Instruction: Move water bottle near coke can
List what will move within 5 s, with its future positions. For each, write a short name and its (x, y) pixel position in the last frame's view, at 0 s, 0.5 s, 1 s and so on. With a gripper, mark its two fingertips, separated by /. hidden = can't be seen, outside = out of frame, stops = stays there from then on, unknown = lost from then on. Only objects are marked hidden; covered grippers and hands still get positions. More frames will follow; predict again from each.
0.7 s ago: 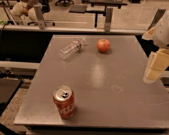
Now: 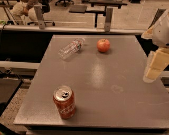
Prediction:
clear plastic water bottle: (71, 49) (71, 49) (71, 49) (71, 49) (71, 49) (71, 49) (71, 49) (71, 49) (72, 50) (74, 50) (75, 51)
robot gripper: (148, 80)/(142, 37) (138, 75)/(129, 34) (126, 68)/(114, 31) (111, 61)/(98, 28) (98, 56)/(83, 28) (90, 56)/(75, 32) (84, 57)/(69, 35) (81, 57)/(65, 36) (80, 55)/(68, 41) (78, 54)/(70, 45) (78, 54)/(71, 46)

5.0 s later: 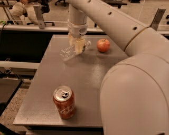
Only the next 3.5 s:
clear plastic water bottle: (75, 51) (79, 55) (83, 59) (89, 67) (92, 75) (92, 78) (92, 81) (92, 84)
robot gripper: (78, 54)/(71, 46) (84, 58)/(75, 50) (89, 63)/(79, 54) (95, 71)/(85, 61) (98, 79)/(88, 69) (98, 83)/(88, 73) (97, 86)/(88, 75) (98, 89)/(89, 77)

